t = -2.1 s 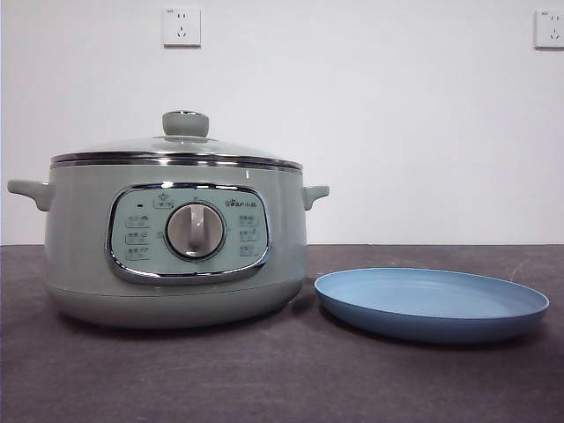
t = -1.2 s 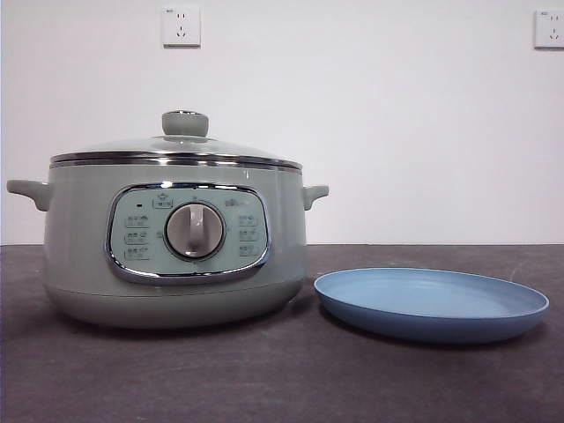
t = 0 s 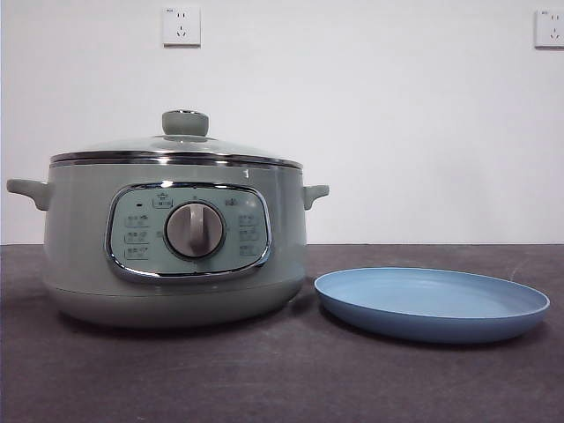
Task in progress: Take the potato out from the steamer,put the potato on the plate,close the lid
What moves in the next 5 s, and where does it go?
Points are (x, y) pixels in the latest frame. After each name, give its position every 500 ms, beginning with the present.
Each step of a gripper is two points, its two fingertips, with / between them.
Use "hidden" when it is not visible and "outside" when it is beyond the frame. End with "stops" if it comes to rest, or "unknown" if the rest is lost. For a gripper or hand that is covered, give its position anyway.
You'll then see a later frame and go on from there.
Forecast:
glass steamer lid: (178, 148) (178, 148) (178, 148) (178, 148) (178, 148) (177, 148) (172, 97) (166, 3) hidden hidden (7, 51)
left gripper: outside outside outside (159, 96)/(216, 66) (159, 129)/(218, 109) (162, 133)/(212, 122) (165, 133)/(204, 130) outside outside outside outside
right gripper: outside outside outside outside outside outside outside outside outside (225, 22)/(263, 53) (158, 140)/(229, 156)

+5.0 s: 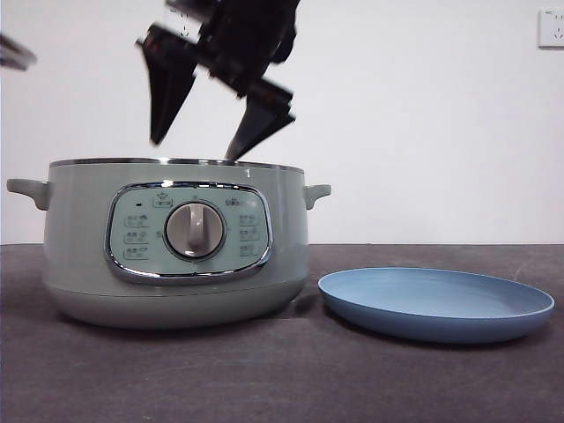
glass steamer lid: (7, 51) (7, 61) (16, 49) (45, 1) (53, 2) (110, 9) (124, 12) (128, 13) (128, 13) (128, 21) (163, 88)
orange-brown potato: hidden hidden (227, 118) (335, 2) hidden (432, 91) (434, 235) (441, 280) (440, 284) stops
right gripper: (155, 145)/(227, 160) (156, 201)/(217, 207) (175, 138)/(219, 132) outside outside (406, 86)/(459, 72) (404, 227)/(455, 218) (410, 272)/(461, 263) (401, 255)/(475, 259) (406, 100)/(480, 118) outside

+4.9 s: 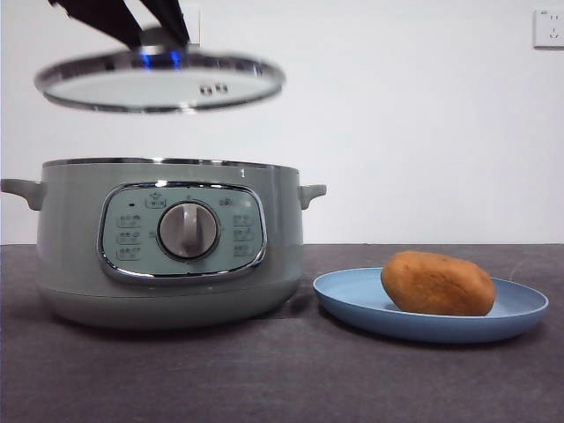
glass steamer lid: (159, 77) (176, 139) (171, 148) stops
left gripper: (141, 48)/(185, 45) (166, 120)/(206, 117) (162, 115)/(204, 109) outside outside outside outside outside outside outside outside

